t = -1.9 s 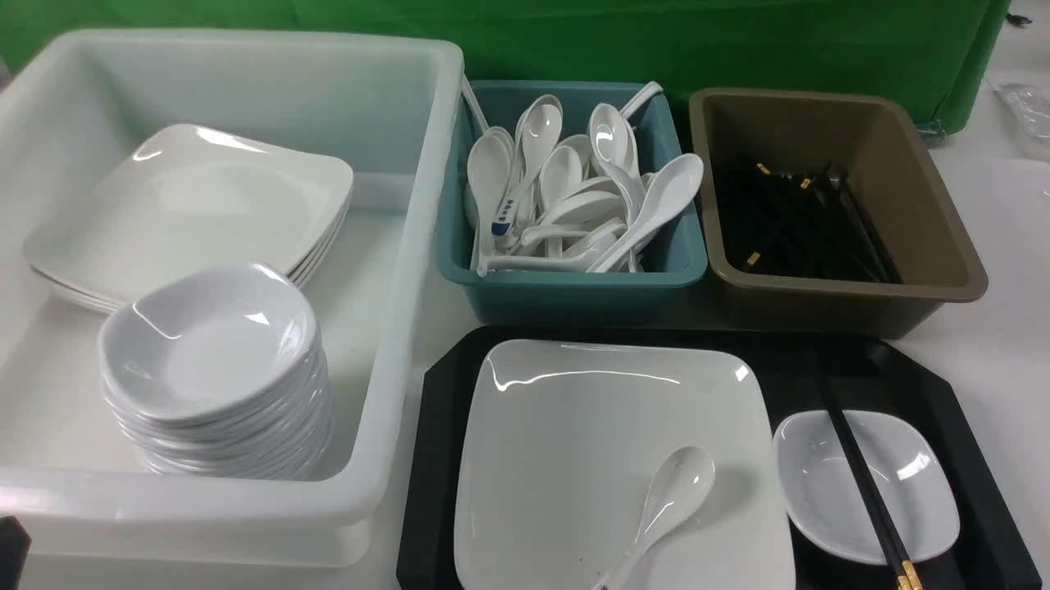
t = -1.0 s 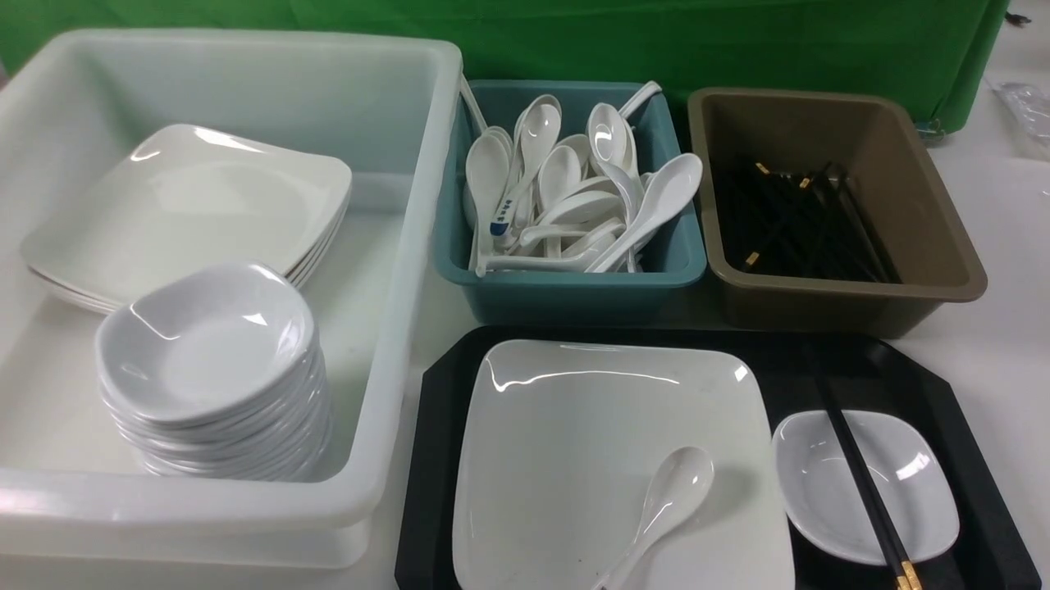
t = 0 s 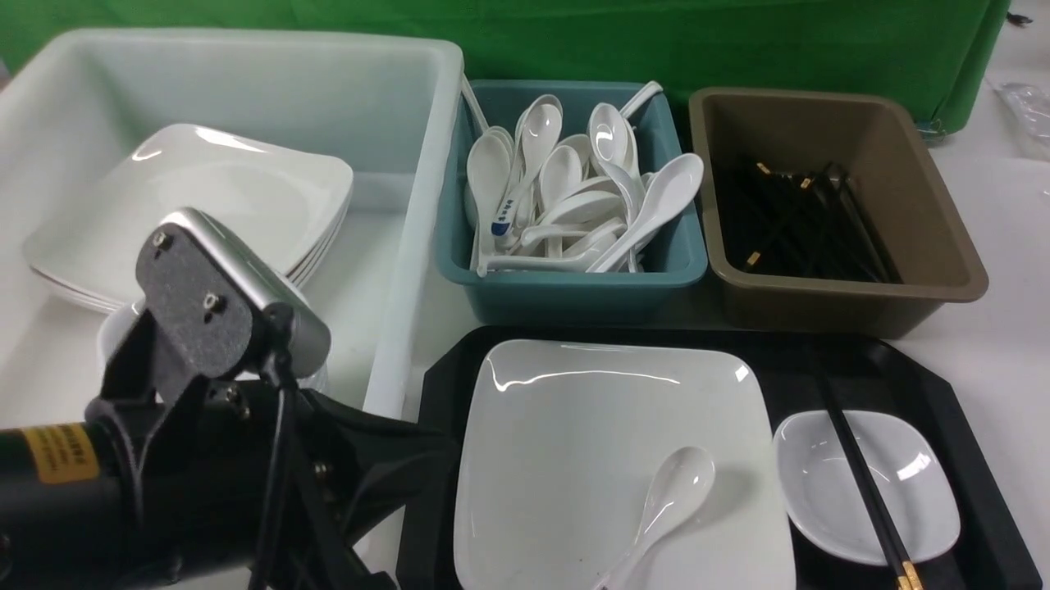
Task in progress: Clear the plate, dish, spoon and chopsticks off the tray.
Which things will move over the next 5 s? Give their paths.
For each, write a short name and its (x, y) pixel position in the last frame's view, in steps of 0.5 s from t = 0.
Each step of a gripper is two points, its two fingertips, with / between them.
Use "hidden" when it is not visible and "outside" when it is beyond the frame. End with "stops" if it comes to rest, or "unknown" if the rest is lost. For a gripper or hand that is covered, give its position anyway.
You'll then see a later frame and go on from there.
black chopsticks with gold ends: (863, 475) (863, 475) (863, 475) (863, 475) (873, 477) (885, 179) (821, 198) (804, 221) (804, 221) (804, 221) hidden
small white dish: (866, 487) (866, 487) (866, 487) (866, 487) (866, 487) (866, 487) (866, 487) (866, 487) (870, 479) (874, 469) (651, 332)
robot's left gripper: (438, 452)/(440, 454) (440, 443)/(443, 446) (405, 439)/(407, 442) (402, 476)/(404, 480) (401, 490)/(403, 494) (375, 305)/(377, 307) (377, 314)/(380, 316) (379, 372)/(381, 375) (379, 378)/(381, 381) (380, 387)/(382, 390) (153, 393)/(155, 395)
robot's right gripper: outside outside (862, 478)/(912, 465) (811, 465)/(858, 453) (835, 476)/(849, 471) (866, 97)/(882, 95) (831, 97)/(892, 101) (850, 374)/(874, 355) (817, 535)/(848, 474) (809, 512)/(820, 484) (705, 307)/(710, 298)

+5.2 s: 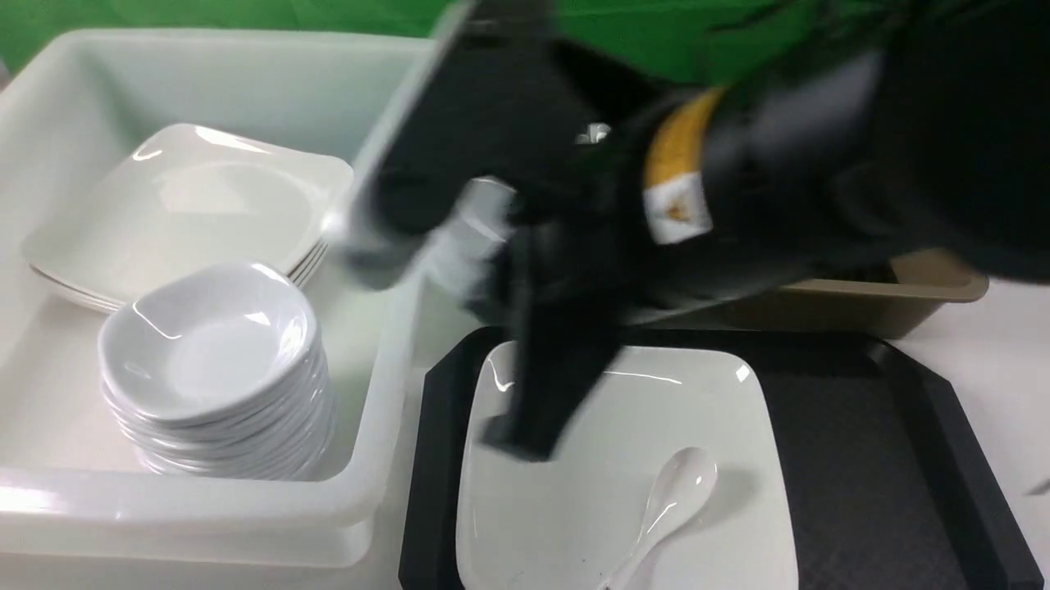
small white dish: (500, 243) hidden (200, 329) stops
white soup spoon: (661, 515) (661, 515) (661, 515) (661, 515) (661, 515) (664, 501) (671, 469) (608, 111) (565, 159) (553, 190) (551, 192)
robot's left gripper: outside outside outside (283, 476)/(285, 479) (567, 569)/(572, 577) (613, 553)/outside (633, 549)/(640, 558) (600, 101)/(610, 105) (532, 120)/(591, 150) (513, 521)/(511, 533) (504, 540)/outside
robot's right gripper: (370, 258)/(375, 246) (123, 326)/(125, 303) (300, 312)/(322, 244) (794, 393)/(817, 374) (1031, 515)/outside outside outside outside outside outside outside

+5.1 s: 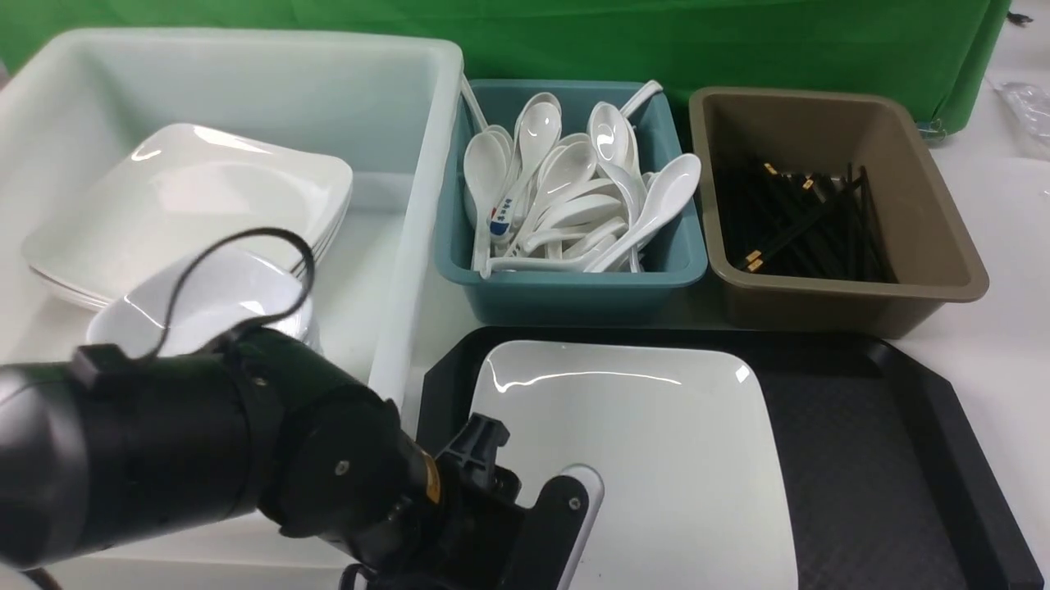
white square plate: (623, 475) (623, 472) (622, 461) (630, 473) (653, 509) (627, 376) (384, 134) (218, 155) (199, 186) (196, 202) (192, 213)
robot's left gripper: (506, 543)/outside (509, 535)/outside (503, 538)/(483, 580) (541, 567)/(536, 578) outside (564, 515)/(563, 523) (284, 167)/(286, 174) (196, 173)/(198, 177) (209, 200)/(210, 205) (207, 173)/(225, 230) (190, 146)/(221, 220)

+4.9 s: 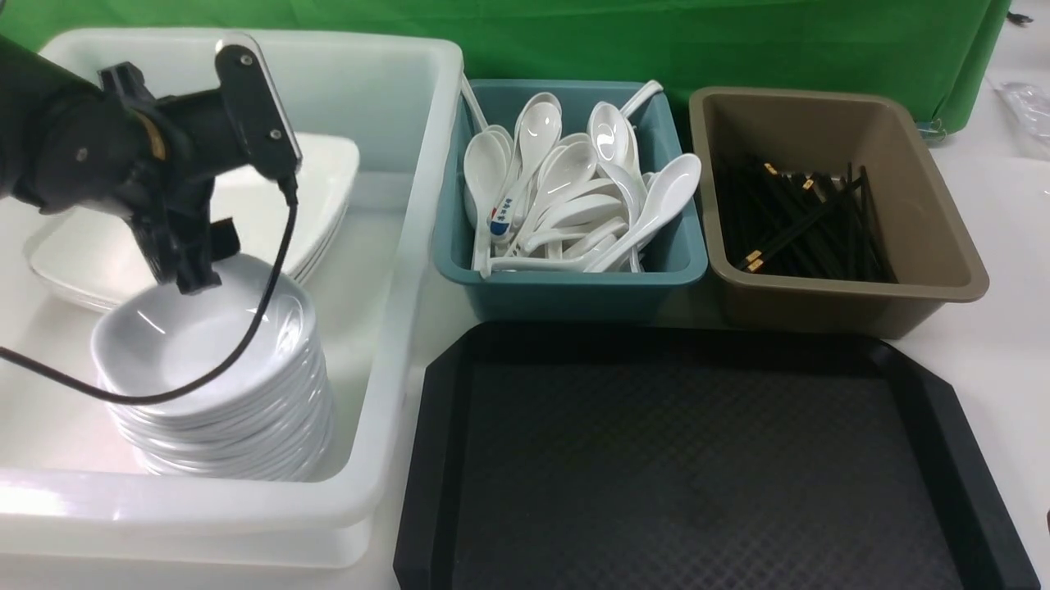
robot's left gripper: (195, 159)/(222, 232) (206, 85)/(227, 98) (59, 261)/(61, 262) (105, 416)/(108, 417) (127, 455)/(129, 456) (129, 458)/(131, 460) (131, 462)/(134, 464) (131, 462)/(134, 464) (129, 463)/(133, 465) (3, 423)/(6, 424) (9, 555)/(12, 555)

